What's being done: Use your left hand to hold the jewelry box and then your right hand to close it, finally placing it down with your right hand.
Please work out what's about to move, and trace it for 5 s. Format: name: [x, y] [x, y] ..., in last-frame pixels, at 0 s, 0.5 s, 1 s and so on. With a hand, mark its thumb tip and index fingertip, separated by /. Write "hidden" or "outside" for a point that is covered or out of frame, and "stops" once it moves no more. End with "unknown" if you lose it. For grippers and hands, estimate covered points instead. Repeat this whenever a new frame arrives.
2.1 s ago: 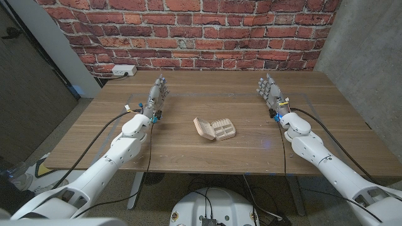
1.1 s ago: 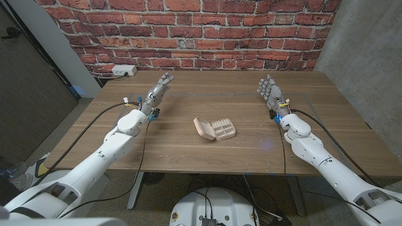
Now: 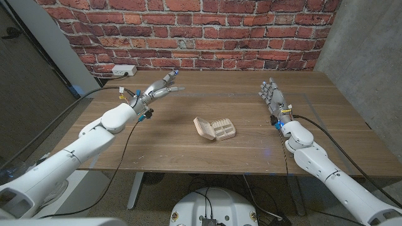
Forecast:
left robot hand: [184, 89]/[177, 71] [182, 94]/[179, 71] [180, 98]/[182, 72] [180, 102]/[190, 76] [180, 106]/[198, 81] [185, 112]/[207, 88] [187, 117]/[211, 97] [189, 123]/[214, 106] [190, 128]/[214, 114] [191, 132]/[212, 122] [193, 134]/[208, 131]
right robot hand: [271, 78]/[264, 82] [272, 79]/[264, 83] [272, 80]/[265, 84] [273, 81]/[265, 85] [274, 82]/[266, 86] [275, 84]/[268, 88] [276, 85]/[269, 89] stops

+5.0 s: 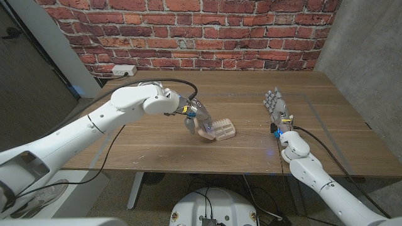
beige hinged jewelry box: [215, 129] [215, 129] [209, 129] [212, 127] [214, 116] [216, 102] [218, 89] [221, 83] [222, 79] [226, 80] [232, 85]
left robot hand: [193, 134]/[209, 131] [193, 133]/[204, 132] [196, 131]/[206, 129] [198, 128]/[208, 124] [200, 118]/[208, 113] [202, 106]/[208, 100] [203, 94]/[208, 87] [206, 90]/[207, 81] [210, 86]/[205, 77] [216, 85]/[207, 74] [223, 87]/[216, 76]
right robot hand: [276, 87]/[269, 91] [276, 87]/[269, 91] [276, 87]/[269, 91] [276, 87]/[269, 91] [275, 87]/[268, 90] [275, 87]/[268, 90] [274, 87]/[268, 90] [272, 86]/[266, 91] [269, 84]/[264, 88] [265, 82]/[263, 84] [259, 84]/[264, 82]

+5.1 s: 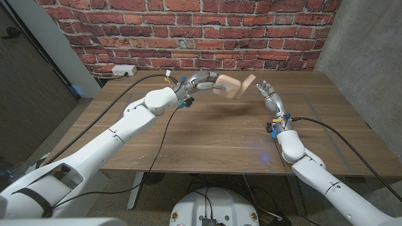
beige hinged jewelry box: [234, 87] [235, 85] [238, 84] [244, 85] [248, 88] [251, 90] [252, 90] [251, 89] [250, 88] [251, 87] [254, 87]
left robot hand: [225, 87]/[218, 76] [229, 85]/[221, 74] [232, 85]/[225, 74] [239, 86]/[231, 75] [244, 89]/[237, 77] [247, 90]/[242, 79] [248, 90]/[243, 79] [248, 89]/[243, 79] [247, 88]/[241, 77] [247, 86]/[243, 76] [245, 83]/[243, 74]
right robot hand: [258, 85]/[264, 82] [255, 86]/[263, 80] [251, 88]/[263, 79] [249, 89]/[264, 80] [249, 89]/[262, 79] [250, 90]/[261, 79] [250, 90]/[263, 82] [250, 89]/[264, 85] [249, 88]/[263, 84] [250, 86]/[264, 83] [252, 86]/[266, 83]

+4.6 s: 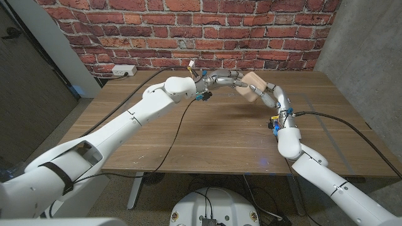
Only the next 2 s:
left robot hand: [247, 85]/[243, 76] [244, 83]/[243, 74] [240, 81]/[240, 69] [235, 79]/[235, 63] [229, 77]/[228, 58]

